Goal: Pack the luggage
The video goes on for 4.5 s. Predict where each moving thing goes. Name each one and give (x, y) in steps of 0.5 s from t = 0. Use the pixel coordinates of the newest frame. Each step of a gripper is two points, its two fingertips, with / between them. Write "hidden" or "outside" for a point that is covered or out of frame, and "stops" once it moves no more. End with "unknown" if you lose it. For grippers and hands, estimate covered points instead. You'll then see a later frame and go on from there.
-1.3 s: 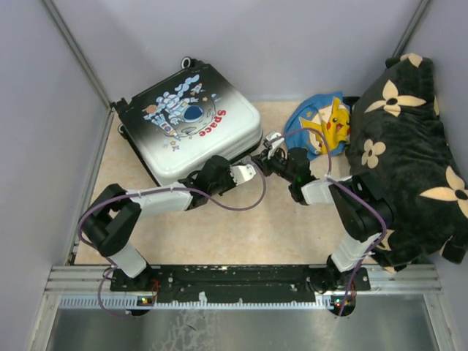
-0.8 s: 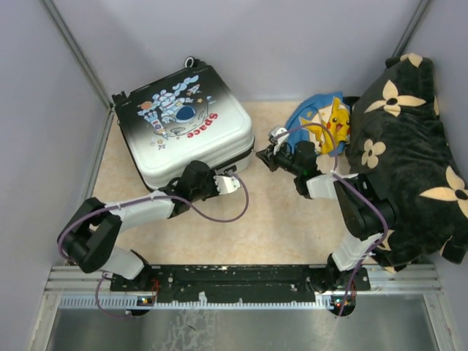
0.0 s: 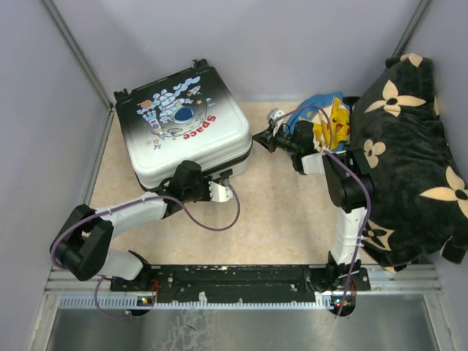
white and black space suitcase: (184, 130) (183, 131) (182, 132) (182, 132) (182, 132) (190, 132) (208, 131) (226, 131) stops
robot's left gripper: (209, 186)/(209, 186) (207, 183)/(208, 200) (207, 157)/(213, 185) (146, 106)/(168, 116) (89, 122)/(107, 114) (111, 129)/(125, 124) (151, 116)/(166, 116) (155, 120)/(175, 121) (136, 97)/(157, 101) (126, 139)/(148, 140)
robot's right gripper: (254, 136)/(254, 136) (256, 135)/(260, 130) (260, 132)/(274, 119) (256, 111)/(271, 99) (242, 115)/(256, 102) (237, 128)/(250, 113) (270, 136)/(286, 122) (286, 131)/(306, 121) (291, 96)/(313, 87) (327, 107)/(351, 107)

